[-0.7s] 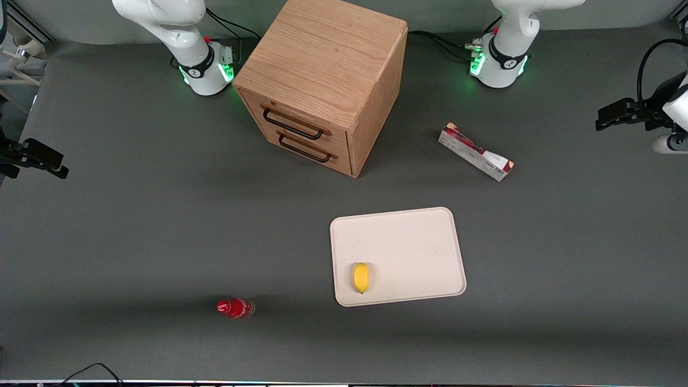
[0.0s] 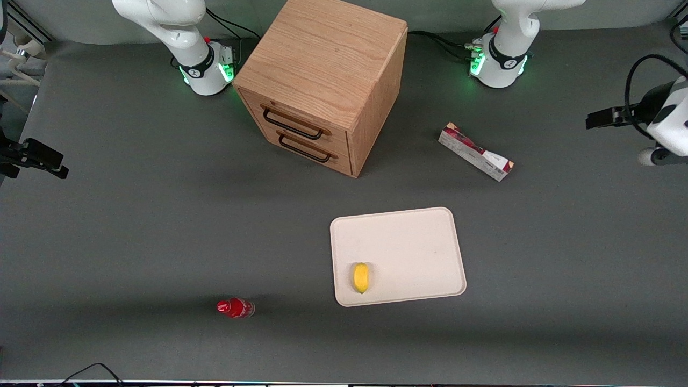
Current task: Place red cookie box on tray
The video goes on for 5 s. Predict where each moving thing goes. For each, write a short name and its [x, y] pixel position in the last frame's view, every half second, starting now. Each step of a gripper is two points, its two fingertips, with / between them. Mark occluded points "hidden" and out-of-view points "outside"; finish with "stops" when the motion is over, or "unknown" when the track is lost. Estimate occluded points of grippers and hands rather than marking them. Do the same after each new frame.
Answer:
red cookie box: [475, 152] [475, 152] [475, 152] [475, 152] [483, 157] [503, 170] [500, 201] [467, 232] [450, 244] stops
gripper: [588, 124]/[632, 120] [516, 148]/[550, 131] [485, 160]/[512, 143] [471, 156]/[493, 142] [478, 153]/[482, 151] [495, 168]/[496, 167] [513, 208]/[515, 207] [464, 238]/[465, 238] [451, 248]/[453, 248] [451, 253]/[475, 247] [503, 225]/[539, 216]

